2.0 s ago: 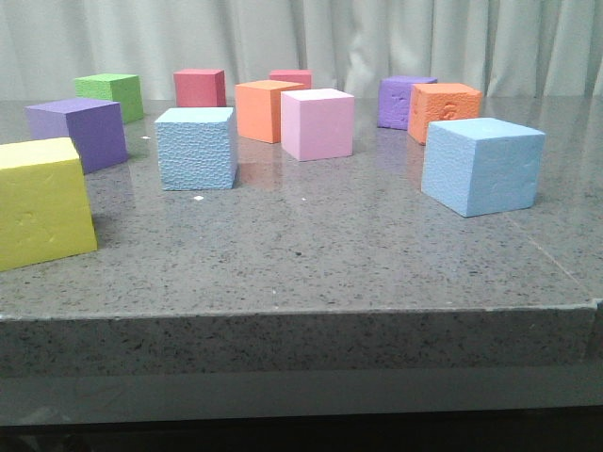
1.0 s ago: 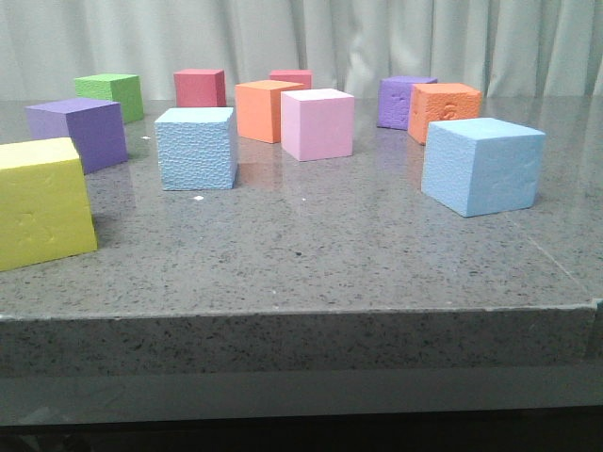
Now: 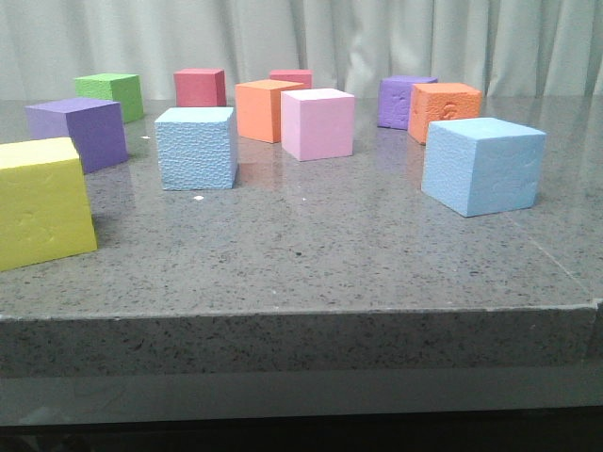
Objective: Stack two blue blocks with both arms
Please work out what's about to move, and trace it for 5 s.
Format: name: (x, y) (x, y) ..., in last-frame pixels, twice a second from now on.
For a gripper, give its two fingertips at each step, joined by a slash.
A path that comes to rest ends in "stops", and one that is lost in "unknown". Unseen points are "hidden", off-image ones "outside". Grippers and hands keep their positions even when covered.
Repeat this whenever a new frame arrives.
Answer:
smooth light blue block: (483, 166) (483, 166) (483, 166) (483, 166) (483, 166) (483, 166) (461, 163) (363, 154) (290, 201) stops
robot's right gripper: outside outside outside outside (493, 24)/(573, 39) (429, 91)/(501, 102) (434, 99)/(487, 107) (307, 82)/(363, 91) (230, 129)/(294, 132) (240, 14)/(318, 35) outside

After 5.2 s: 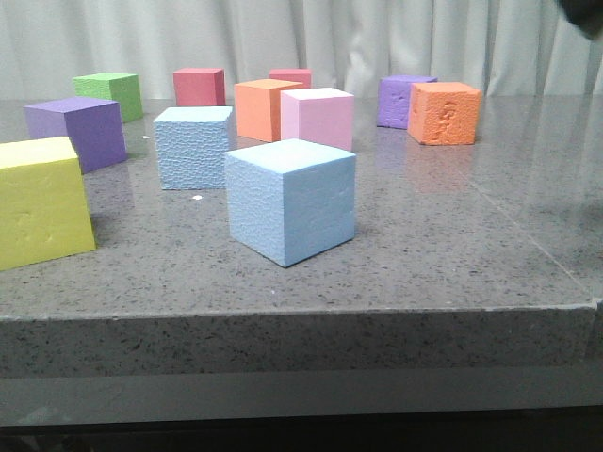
textured light blue block: (196, 148) (196, 148) (196, 148) (196, 148) (195, 147) (214, 91) (239, 21) (286, 45) (287, 88) (288, 106) (286, 106)
robot's left gripper: outside outside outside (183, 86)/(245, 87) (192, 90)/(237, 91) (180, 13)/(227, 8) outside outside (275, 5)/outside (273, 22)/(344, 10) (270, 23)/(347, 9)

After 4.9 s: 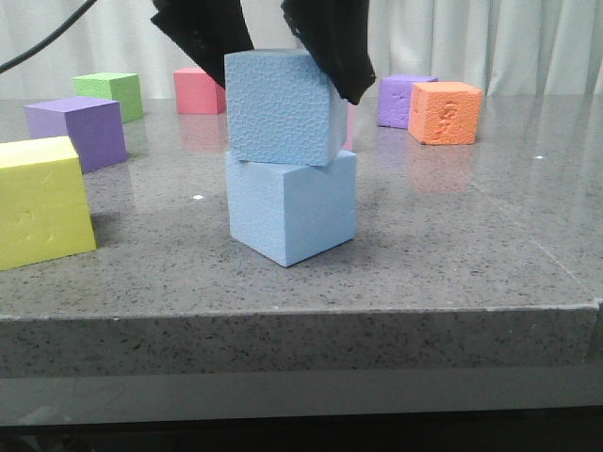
robot's left gripper: (271, 23)/(346, 9) (270, 23)/(346, 9) (271, 24)/(358, 8) (258, 1)/outside outside outside outside outside outside outside outside

